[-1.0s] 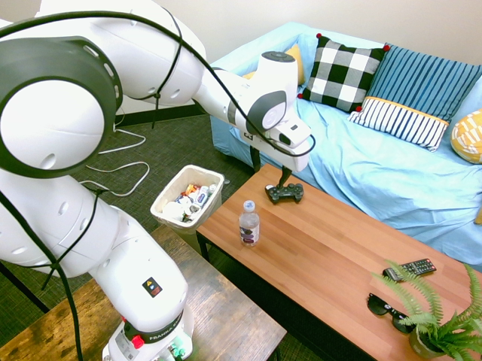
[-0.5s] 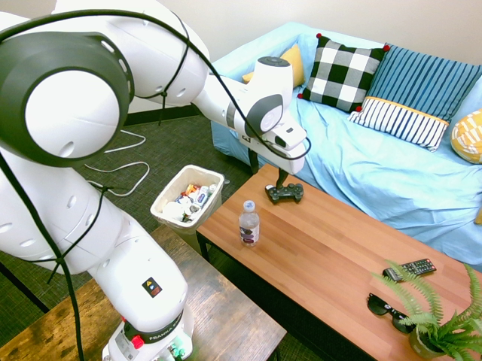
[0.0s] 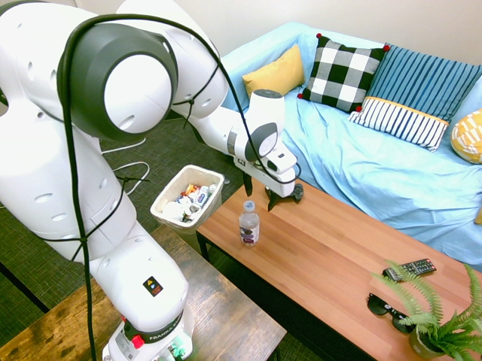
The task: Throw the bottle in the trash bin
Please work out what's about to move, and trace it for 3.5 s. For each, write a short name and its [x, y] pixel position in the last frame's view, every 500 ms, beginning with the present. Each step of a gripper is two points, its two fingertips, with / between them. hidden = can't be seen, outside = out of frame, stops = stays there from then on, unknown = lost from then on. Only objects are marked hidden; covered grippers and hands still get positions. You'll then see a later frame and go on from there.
clear plastic bottle: [249, 224] [249, 224] [249, 224] [249, 224] [247, 219] [216, 172] [194, 164] [182, 159]
robot gripper: [249, 196]/[269, 211] [241, 206]/[260, 220] [239, 206]/[258, 220] [244, 208]/[256, 216] [242, 201]/[249, 206] [203, 155]/[212, 160] [179, 148]/[188, 152] [166, 145]/[175, 147]

